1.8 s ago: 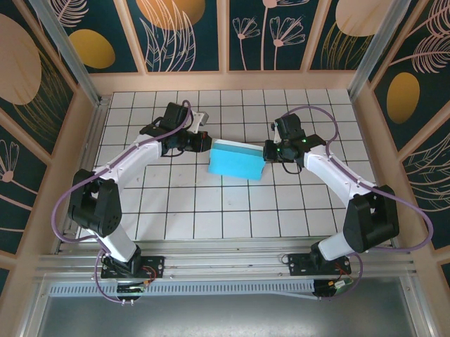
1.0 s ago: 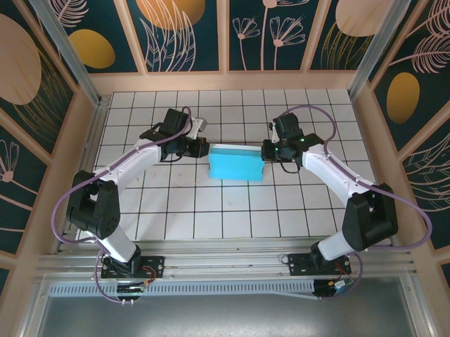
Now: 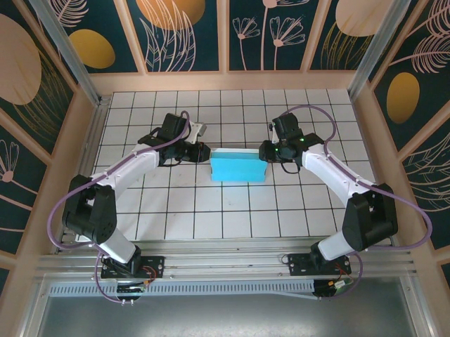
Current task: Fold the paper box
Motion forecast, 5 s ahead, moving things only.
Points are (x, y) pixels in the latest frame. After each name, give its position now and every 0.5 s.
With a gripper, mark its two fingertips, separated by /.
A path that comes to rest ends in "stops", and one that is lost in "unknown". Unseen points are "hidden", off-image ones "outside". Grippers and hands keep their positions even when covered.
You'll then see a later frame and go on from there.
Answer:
robot's left gripper: (207, 154)/(210, 155) (206, 152)/(210, 152) (201, 145)/(206, 145) (198, 151)/(204, 152) (205, 160)/(210, 162) (204, 158)/(210, 160) (204, 157)/(209, 158) (204, 151)/(209, 152) (205, 150)/(210, 151) (205, 150)/(211, 152) (176, 139)/(190, 142)
robot's right gripper: (262, 154)/(269, 155) (262, 152)/(270, 153) (263, 144)/(271, 146) (269, 141)/(277, 142) (268, 160)/(275, 161) (268, 159)/(271, 159) stops

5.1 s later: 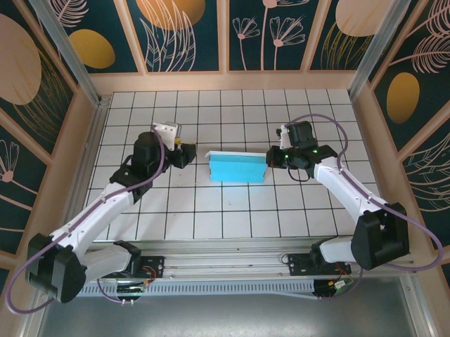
robot's left gripper: (180, 141)/(194, 144) (202, 148)/(210, 151) (204, 155)/(209, 157) (207, 154)/(207, 154) (209, 152)/(209, 152) (210, 152)/(210, 152) (211, 152)/(211, 152) (211, 154)/(211, 154) (212, 157)/(212, 157) stops
robot's right gripper: (267, 159)/(268, 159) (267, 159)/(268, 159) (267, 158)/(267, 158) (267, 158)/(267, 158) (267, 158)/(267, 158) (267, 158)/(268, 158) (268, 158)/(268, 158) (267, 158)/(268, 158) (268, 160)/(268, 160) (266, 161)/(270, 162) (263, 145)/(270, 146)

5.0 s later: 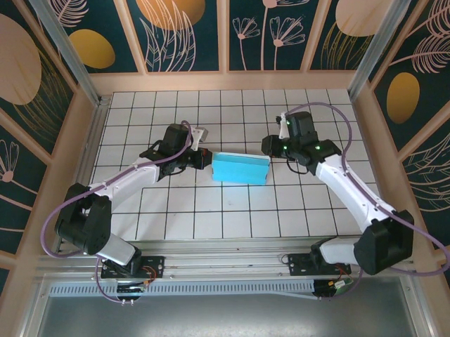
robot's left gripper: (212, 158)/(212, 158) (212, 158)/(212, 158) (211, 160)/(213, 160) (209, 161)/(212, 161) (210, 159)/(213, 159) (202, 156)/(208, 157) (207, 158)/(212, 158) (209, 154)/(213, 155) (211, 154)/(212, 154) stops
robot's right gripper: (264, 145)/(270, 146) (249, 152)/(254, 152) (247, 154)/(251, 153) stops

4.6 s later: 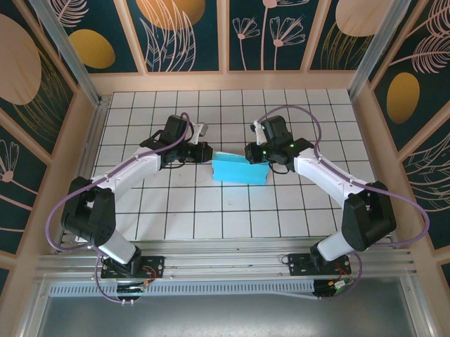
robot's left gripper: (212, 155)/(213, 155) (213, 154)/(214, 154) (215, 154)/(216, 154) (215, 155)/(216, 155) (214, 158)/(215, 158) (210, 159)/(213, 159) (205, 149)/(212, 150) (209, 154)/(216, 156) (210, 155)/(215, 155) (213, 156)/(215, 157) (215, 156)/(216, 156)

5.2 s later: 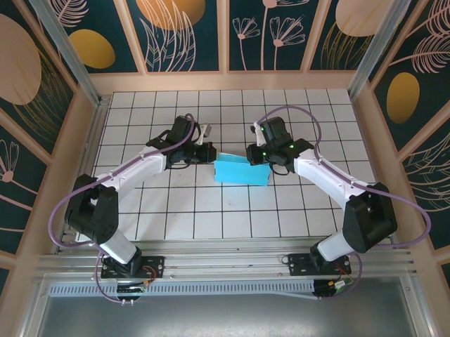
robot's left gripper: (216, 156)/(216, 156) (216, 155)/(216, 155) (215, 155)/(215, 155) (213, 156)/(213, 156) (211, 157)/(211, 157) (211, 158)/(211, 158) (210, 158)/(211, 159) (205, 153)/(211, 154) (206, 152)/(211, 151) (210, 153)/(213, 152) (210, 154)/(212, 153)

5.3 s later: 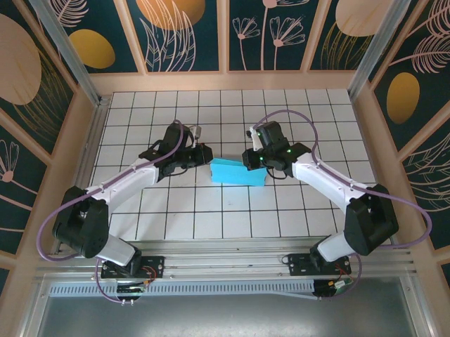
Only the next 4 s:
robot's right gripper: (245, 159)/(247, 159) (245, 160)/(247, 160) (249, 156)/(255, 155) (271, 157)/(280, 161) (266, 160)/(273, 165) (266, 163)/(270, 166) (267, 164)/(269, 166) (270, 158)/(275, 163) (269, 159)/(273, 165)

